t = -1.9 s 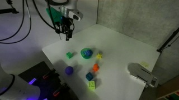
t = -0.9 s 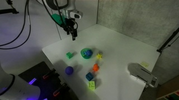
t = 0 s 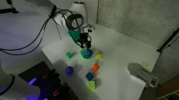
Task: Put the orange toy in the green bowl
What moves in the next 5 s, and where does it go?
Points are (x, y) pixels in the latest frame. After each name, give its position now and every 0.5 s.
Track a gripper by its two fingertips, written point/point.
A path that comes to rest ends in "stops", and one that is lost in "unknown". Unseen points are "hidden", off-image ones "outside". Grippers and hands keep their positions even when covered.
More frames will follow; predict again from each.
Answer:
gripper: (88, 50)/(83, 45) (94, 58)/(89, 52) (97, 64)/(92, 59) (99, 69)/(94, 64) (97, 68)/(95, 65) (96, 66)/(96, 66) (98, 62)/(96, 60) (100, 61)/(94, 57) (99, 64)/(93, 60) (98, 68)/(92, 64) (97, 69)/(94, 66)

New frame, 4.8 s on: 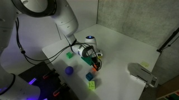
orange toy: (96, 67) (96, 68) (96, 58) (94, 49) (86, 44) (83, 47) (82, 50) (83, 51) (84, 50) stops
gripper: (98, 69)/(93, 65) (97, 68)/(95, 66) (97, 59)/(96, 59) (94, 48)/(93, 47) (86, 43)/(85, 42) (83, 46)/(82, 45) (82, 50)/(81, 49) (83, 50)/(81, 49) (86, 47)/(81, 45) (88, 43)/(82, 41) (90, 40)/(83, 37)

